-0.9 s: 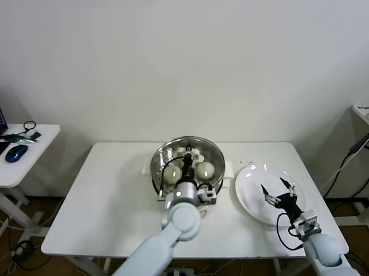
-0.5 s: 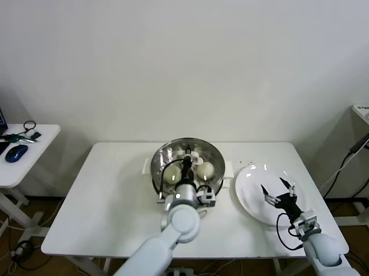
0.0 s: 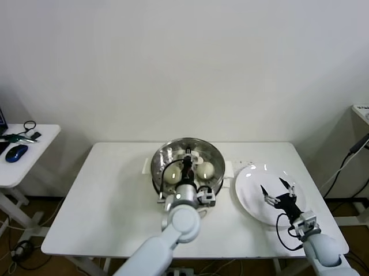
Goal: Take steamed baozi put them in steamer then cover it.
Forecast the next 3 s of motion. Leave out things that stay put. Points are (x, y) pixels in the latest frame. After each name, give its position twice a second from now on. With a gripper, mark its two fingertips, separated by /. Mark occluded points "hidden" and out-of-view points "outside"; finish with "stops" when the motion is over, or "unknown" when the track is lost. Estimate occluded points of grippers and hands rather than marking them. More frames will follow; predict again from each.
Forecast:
robot's left gripper: (188, 145)/(188, 147) (188, 146)/(188, 148) (186, 141)/(188, 153) (179, 140)/(182, 157) (158, 146)/(167, 163) (114, 159)/(134, 172) (102, 174)/(127, 180)

